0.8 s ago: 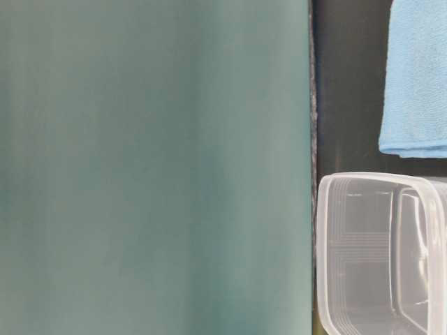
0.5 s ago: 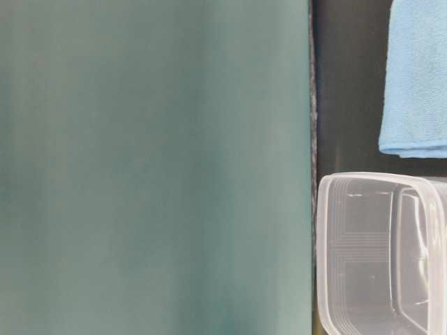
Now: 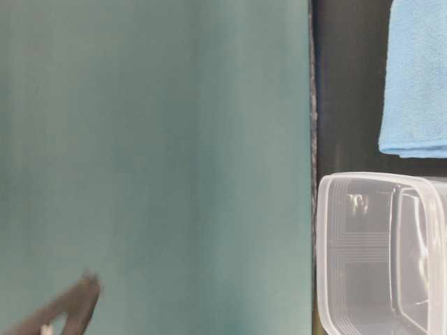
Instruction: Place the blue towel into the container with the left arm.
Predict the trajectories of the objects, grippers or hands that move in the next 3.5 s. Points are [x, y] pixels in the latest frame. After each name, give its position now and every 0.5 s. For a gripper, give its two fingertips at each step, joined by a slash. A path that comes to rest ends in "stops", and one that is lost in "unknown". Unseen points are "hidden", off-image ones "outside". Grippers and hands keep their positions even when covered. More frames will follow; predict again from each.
blue towel: [417, 80] [417, 80] [417, 80] [417, 80] [416, 77] [358, 65] [242, 163] [269, 247]
robot gripper: [96, 279]/[92, 276] [201, 169]/[197, 163] [336, 98]/[331, 89] [446, 40]/[442, 29] [440, 35]/[439, 30] [346, 30]/[342, 27] [211, 148]/[207, 146] [244, 253]/[240, 250]

